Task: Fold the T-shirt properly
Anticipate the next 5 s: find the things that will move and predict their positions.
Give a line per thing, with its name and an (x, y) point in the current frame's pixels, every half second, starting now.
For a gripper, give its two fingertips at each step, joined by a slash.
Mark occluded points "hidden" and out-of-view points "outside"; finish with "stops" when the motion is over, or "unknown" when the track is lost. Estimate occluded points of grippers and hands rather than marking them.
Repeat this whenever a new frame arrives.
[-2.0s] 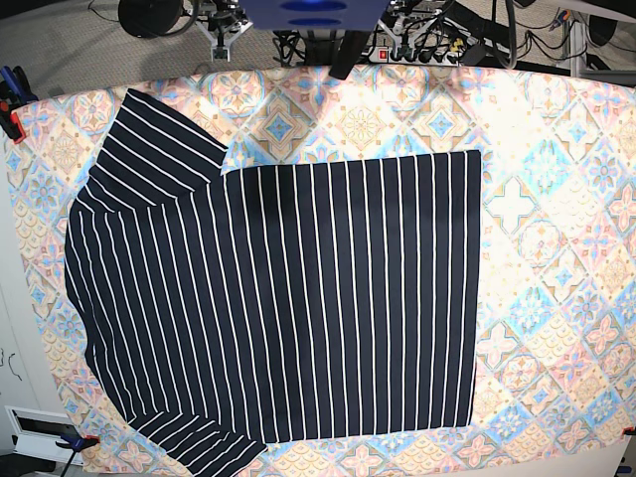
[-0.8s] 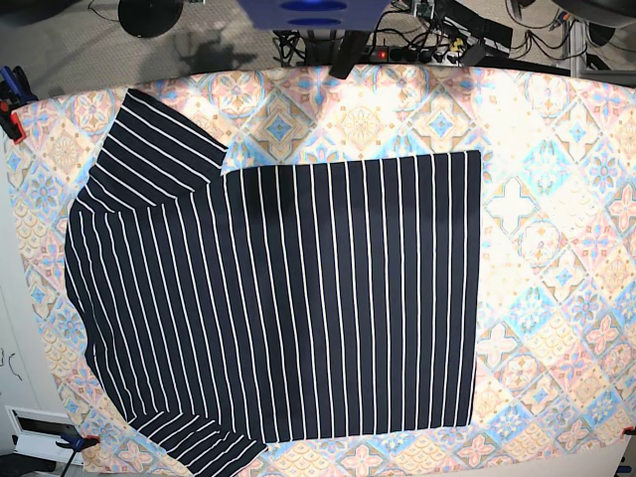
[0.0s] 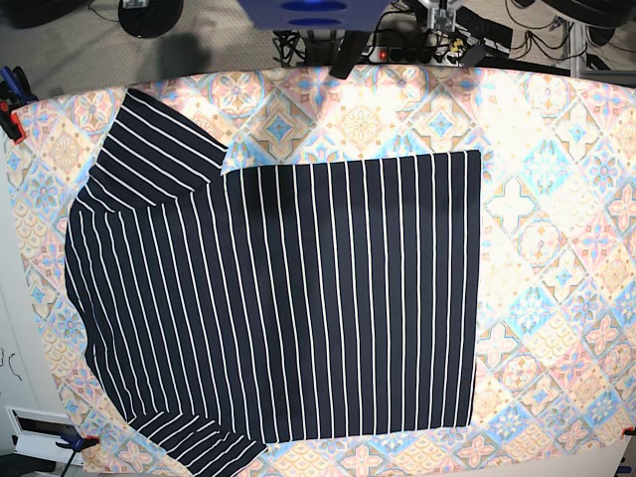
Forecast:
navy T-shirt with white stripes: (275, 292) (275, 292) (275, 292) (275, 292) (275, 292) (275, 292) (274, 292) (273, 291) (272, 291) (271, 285) (269, 277)
robot's left gripper: (423, 12)/(423, 12) (429, 91)/(429, 91) (439, 144)/(438, 145) (458, 136)/(449, 147) (449, 157)/(442, 169) (431, 158)/(431, 159) stops
robot's right gripper: outside (138, 40)/(138, 40) (135, 72)/(135, 72) (135, 81)/(135, 81) (135, 80)/(135, 80) (140, 104)/(128, 104) (126, 113)/(107, 109) (121, 106)/(104, 98) (120, 115)/(103, 107) (140, 114)/(123, 107) (136, 106)/(135, 106)

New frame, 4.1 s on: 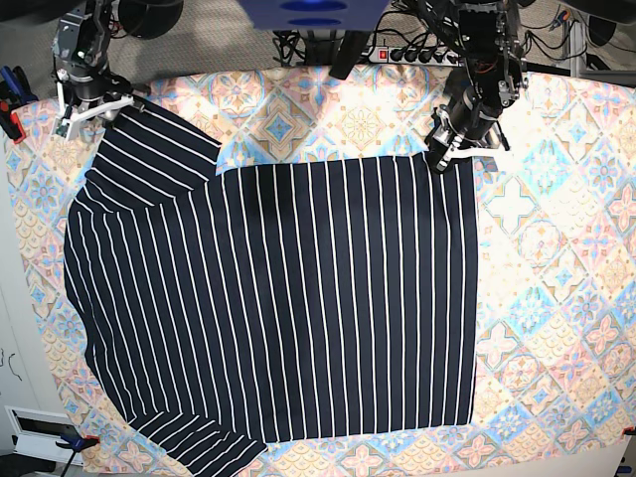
navy T-shirt with white stripes: (272, 291) (270, 284) (268, 276) (268, 268) (269, 258) (270, 249) (271, 268) (273, 286) stops
robot's left gripper: (431, 158)/(431, 159) (431, 158)/(431, 159) (432, 157)/(431, 158) (440, 119)/(440, 120) (438, 84)/(438, 85) (456, 127)/(456, 127) (459, 206)/(459, 206) (458, 246)/(457, 246) (459, 248)/(459, 248) (470, 231)/(457, 243) (466, 180)/(456, 193)
robot's right gripper: (120, 114)/(103, 107) (140, 114)/(125, 109) (138, 101)/(137, 100) (123, 65)/(122, 64) (120, 38)/(119, 38) (99, 101)/(98, 100) (90, 186)/(88, 185) (98, 232)/(97, 232) (111, 274)/(110, 274) (104, 226)/(91, 217) (103, 188)/(90, 180)

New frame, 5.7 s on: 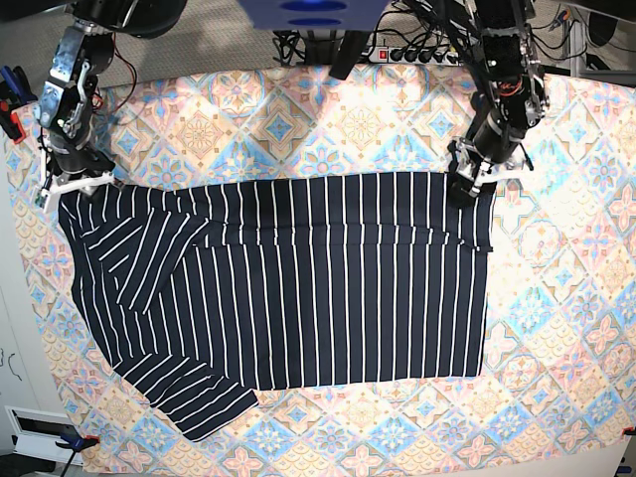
navy T-shirt with white stripes: (275, 288) (275, 288) (275, 288) (275, 288) (275, 288) (275, 288) (275, 288) (272, 278) (267, 255) (261, 216) (259, 203)
robot's left gripper: (458, 180)/(451, 195) (452, 196)/(451, 196) (451, 195)/(451, 195) (451, 194)/(451, 195) (450, 193)/(449, 194) (449, 194)/(449, 195) (449, 194)/(449, 195) (449, 194)/(448, 194) (449, 164)/(449, 164) (448, 114)/(447, 115) (447, 96)/(447, 96)
robot's right gripper: (103, 188)/(90, 180) (119, 198)/(101, 181) (111, 201)/(100, 180) (115, 201)/(105, 180) (112, 211)/(107, 190) (98, 182)/(89, 161) (100, 200)/(93, 178) (123, 212)/(119, 203) (105, 162)/(104, 161) (98, 120)/(98, 118) (97, 110)/(96, 109)

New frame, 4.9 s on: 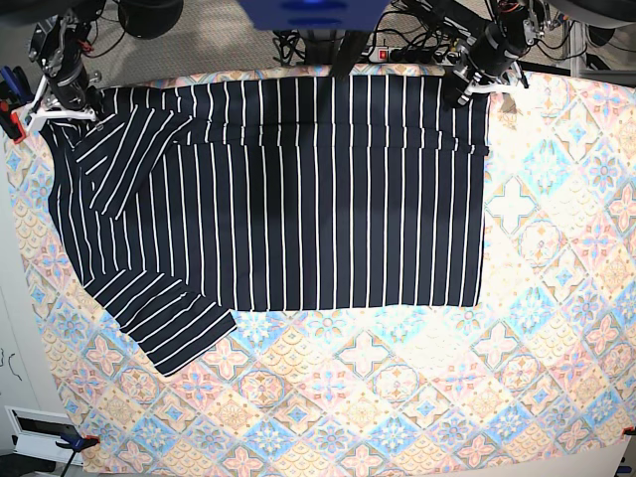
robot's left gripper: (447, 96)/(447, 97) (453, 93)/(446, 104) (470, 84)/(462, 96) (475, 121)/(465, 132) (494, 211)/(484, 222) (499, 271)/(489, 283) (486, 277)/(475, 290) (477, 260)/(466, 272) (450, 253)/(444, 260) (451, 246)/(450, 247) (458, 231)/(457, 231)
robot's right gripper: (97, 111)/(96, 109) (83, 112)/(73, 96) (61, 118)/(52, 97) (50, 144)/(39, 123) (95, 211)/(78, 194) (121, 240)/(102, 225) (124, 240)/(105, 225) (123, 241)/(104, 225) (123, 241)/(104, 226) (84, 254)/(60, 242) (107, 264)/(81, 264)

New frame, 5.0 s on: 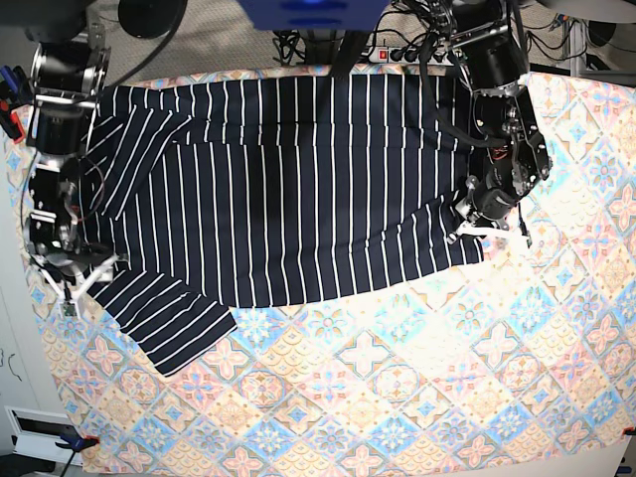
robot's right gripper: (107, 264)/(81, 264) (100, 263)/(76, 264) (100, 247)/(77, 246) (129, 241)/(125, 242) (107, 240)/(106, 240) (98, 254)/(84, 257) (125, 273)/(105, 281) (155, 283)/(135, 291) (160, 273)/(141, 277) (165, 278)/(154, 280) (150, 292)/(149, 293)

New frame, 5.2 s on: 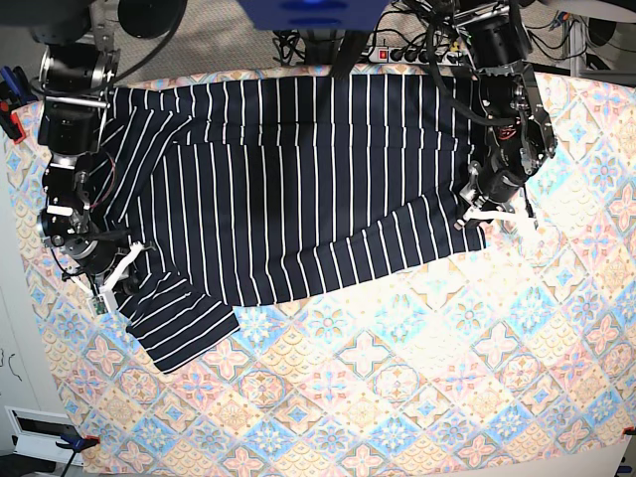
navy T-shirt with white stripes: (257, 195) (257, 195) (257, 195) (257, 195) (257, 194) (257, 193) (259, 183) (260, 169) (258, 152) (255, 139) (252, 137)
robot's left gripper: (460, 219)/(459, 220) (460, 219)/(459, 220) (460, 219)/(459, 220) (460, 219)/(459, 220) (460, 219)/(459, 220) (459, 219)/(459, 220) (459, 219)/(459, 220) (473, 212)/(473, 212) (478, 170)/(478, 171) (479, 139)/(479, 140) (472, 129)/(472, 129)
robot's right gripper: (137, 279)/(135, 279) (149, 273)/(124, 281) (167, 279)/(142, 285) (172, 276)/(147, 280) (162, 276)/(138, 279) (153, 271)/(151, 272) (136, 275)/(134, 275) (103, 234)/(101, 234) (93, 192)/(91, 192) (90, 162)/(88, 163) (98, 146)/(96, 146)

